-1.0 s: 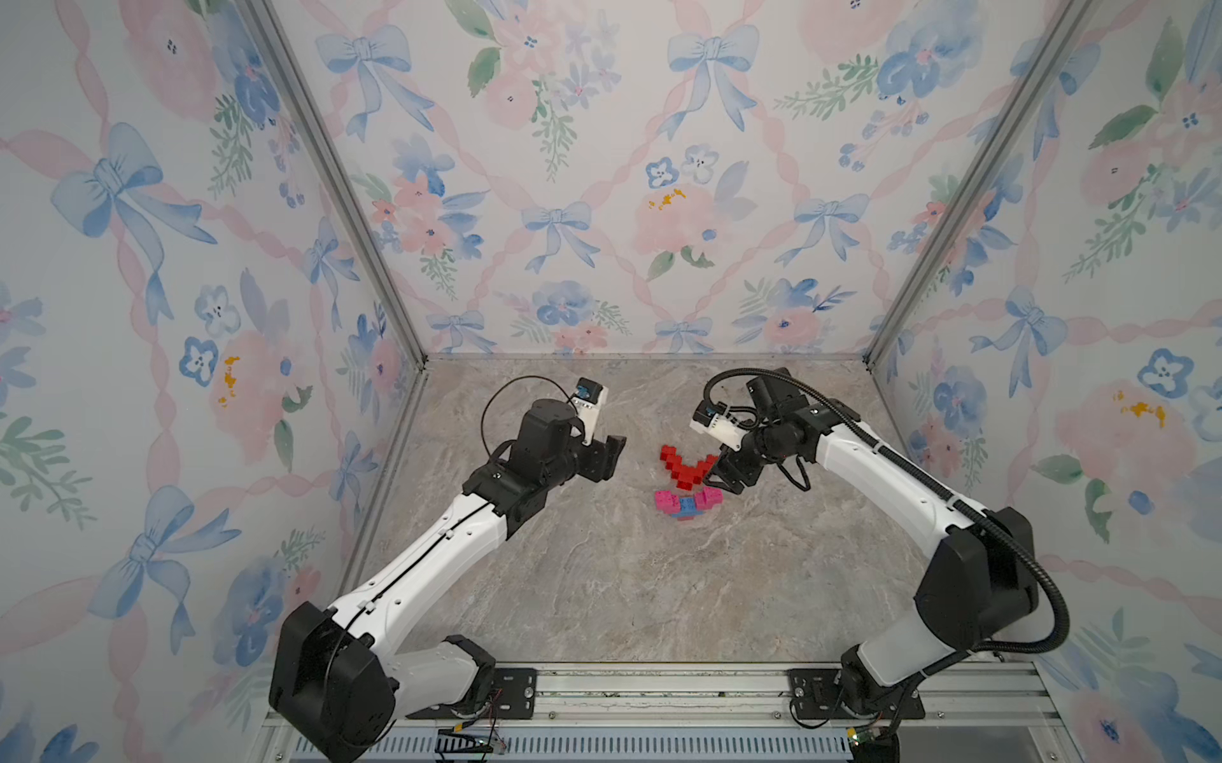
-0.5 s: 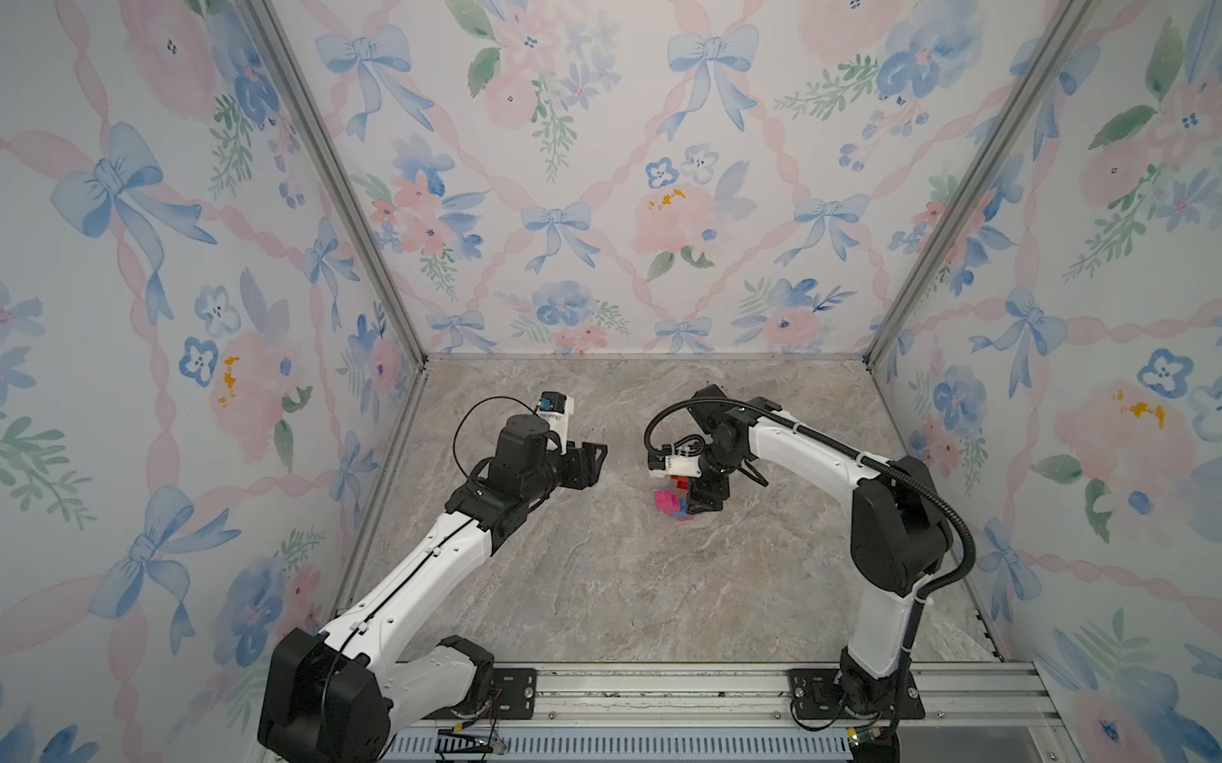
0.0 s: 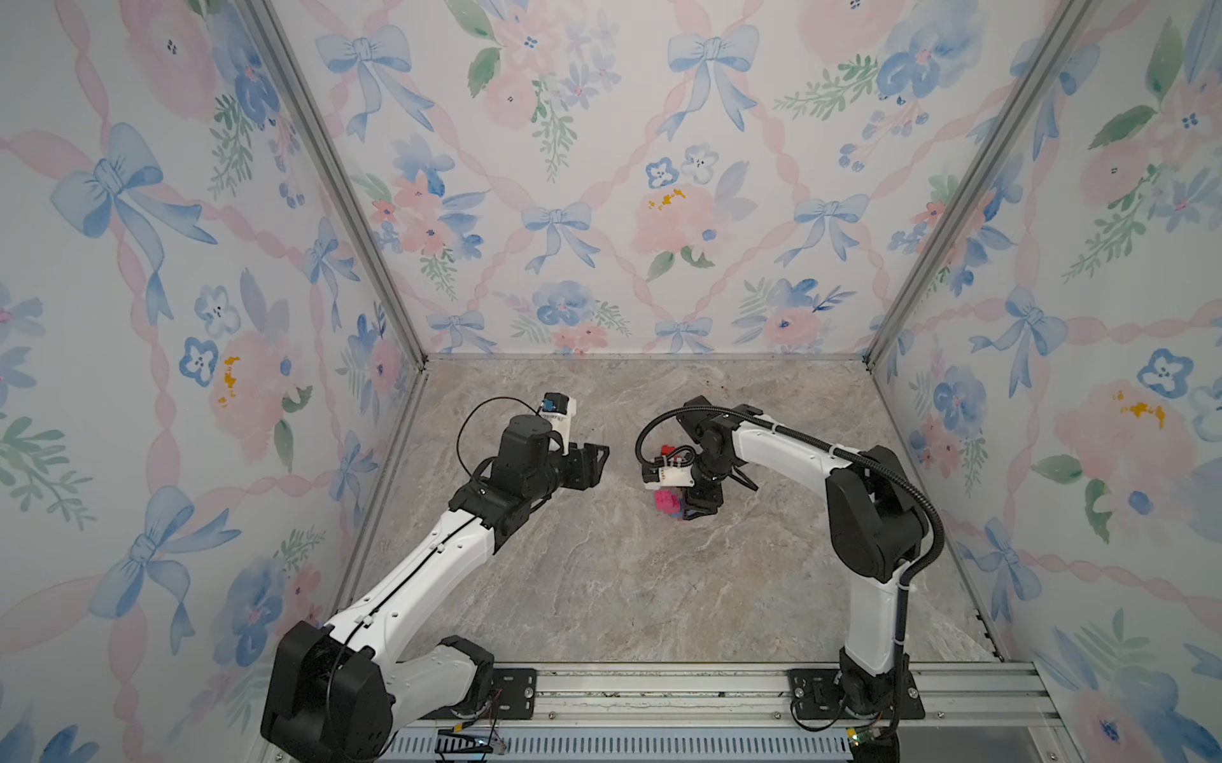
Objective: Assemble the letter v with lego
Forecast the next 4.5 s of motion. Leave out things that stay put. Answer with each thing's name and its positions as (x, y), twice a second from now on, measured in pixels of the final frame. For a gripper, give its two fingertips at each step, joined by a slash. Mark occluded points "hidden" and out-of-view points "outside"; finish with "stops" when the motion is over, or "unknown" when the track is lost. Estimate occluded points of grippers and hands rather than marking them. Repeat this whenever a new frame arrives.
pink and blue lego V: (687, 504) (687, 504) (687, 511) (687, 525) (689, 541) stops
robot's left gripper: (577, 447)/(608, 450) (576, 447)/(606, 451) (576, 450)/(606, 454) (574, 455)/(605, 458) (578, 461)/(608, 463) (580, 459)/(610, 462) (522, 450)/(570, 450) (483, 461)/(530, 459) stops
robot's right gripper: (685, 518)/(684, 492) (683, 514)/(682, 493) (684, 515)/(683, 499) (684, 533)/(682, 520) (689, 554)/(687, 542) (690, 538)/(688, 520) (744, 466)/(783, 451) (783, 470)/(828, 471) (787, 472)/(833, 475) (788, 461)/(834, 464)

